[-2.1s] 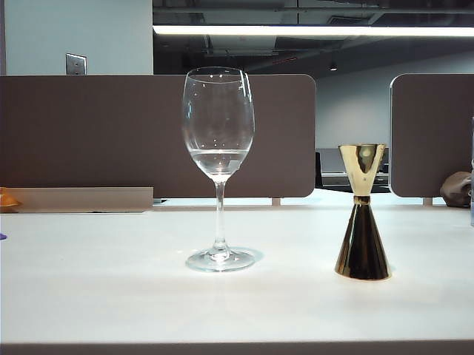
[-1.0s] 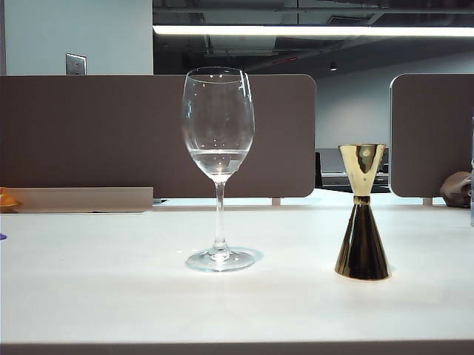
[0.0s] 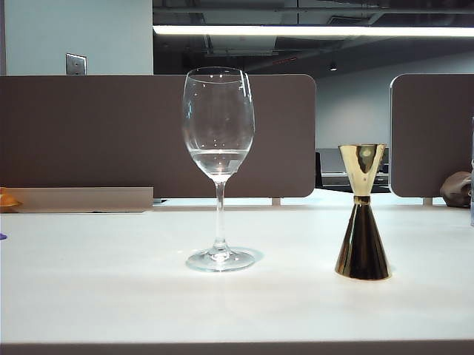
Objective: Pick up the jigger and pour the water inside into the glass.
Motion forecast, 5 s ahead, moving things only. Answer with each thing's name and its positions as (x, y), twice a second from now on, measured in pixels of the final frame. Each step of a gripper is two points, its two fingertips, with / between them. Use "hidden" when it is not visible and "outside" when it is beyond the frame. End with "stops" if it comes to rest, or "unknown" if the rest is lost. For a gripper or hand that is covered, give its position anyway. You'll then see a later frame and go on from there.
robot's left gripper: outside outside outside outside (0, 59)/(0, 59) (42, 61)/(42, 61) (42, 61)/(42, 61) (36, 49)/(36, 49) (32, 45)/(32, 45) (27, 47)/(27, 47) (25, 46)/(25, 46)
robot's right gripper: outside outside outside outside (466, 25)/(469, 27) (430, 139)/(432, 140) (420, 175)/(429, 178) (363, 203)/(390, 208) (349, 209)/(374, 213) (339, 208)/(364, 210) (335, 209)/(359, 210)

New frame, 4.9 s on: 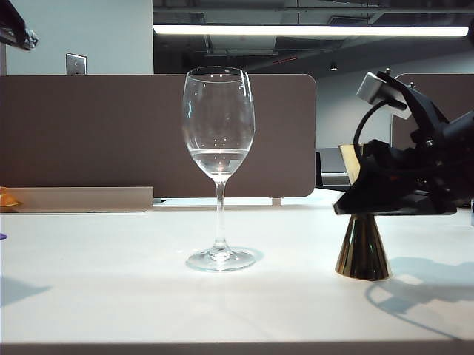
gold metal jigger: (363, 212) (362, 210) (359, 203) (345, 165) (331, 96) (325, 60) (314, 69) (308, 70) (286, 67) (273, 75) (275, 83)
robot's left gripper: (25, 46)/(25, 46) (25, 46)/(25, 46) (25, 46)/(25, 46) (25, 46)/(25, 46) (23, 46)/(23, 46) (26, 36)/(26, 36) (29, 31)/(29, 31) (30, 30)/(30, 30) (31, 28)/(31, 28) stops
robot's right gripper: (335, 210)/(360, 211) (339, 203)/(352, 204) (339, 199)/(348, 200) (323, 161)/(331, 162) (308, 93)/(316, 94) (304, 60)/(311, 63) (291, 67)/(298, 68) (291, 74)/(298, 74) (258, 69)/(266, 69) (249, 76)/(256, 75) (252, 89)/(259, 86)

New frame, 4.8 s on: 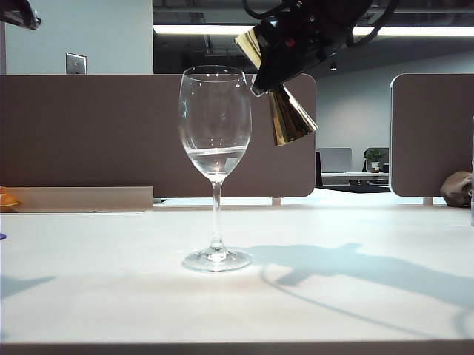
gold metal jigger: (276, 84) (274, 81) (261, 81) (262, 82) (269, 84) (275, 82) (278, 73) (276, 66) (287, 59) (336, 61) (365, 112)
robot's right gripper: (252, 89)/(259, 87) (252, 85)/(257, 81) (241, 86)/(245, 81) (245, 96)/(249, 91) (248, 94)/(251, 88) (260, 96)/(261, 89) (265, 89)/(264, 81) (264, 78)/(261, 69) (261, 54)/(267, 49) (316, 62)/(324, 60) (344, 107)/(354, 107)

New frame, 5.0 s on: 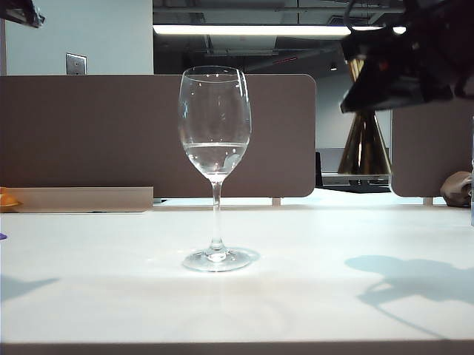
gold metal jigger: (365, 110) (354, 161) (348, 190) (346, 204) (344, 209) stops
robot's left gripper: (33, 23)/(33, 23) (23, 3)/(23, 3) outside outside outside outside outside outside outside outside outside
robot's right gripper: (343, 106)/(354, 106) (337, 155)/(348, 155) (328, 186)/(338, 186) (327, 199)/(337, 199) (321, 201)/(338, 200) (311, 196)/(347, 195) (336, 165)/(371, 166) (393, 132)/(397, 132) (388, 140)/(392, 141) (398, 122)/(402, 123) (473, 42)/outside

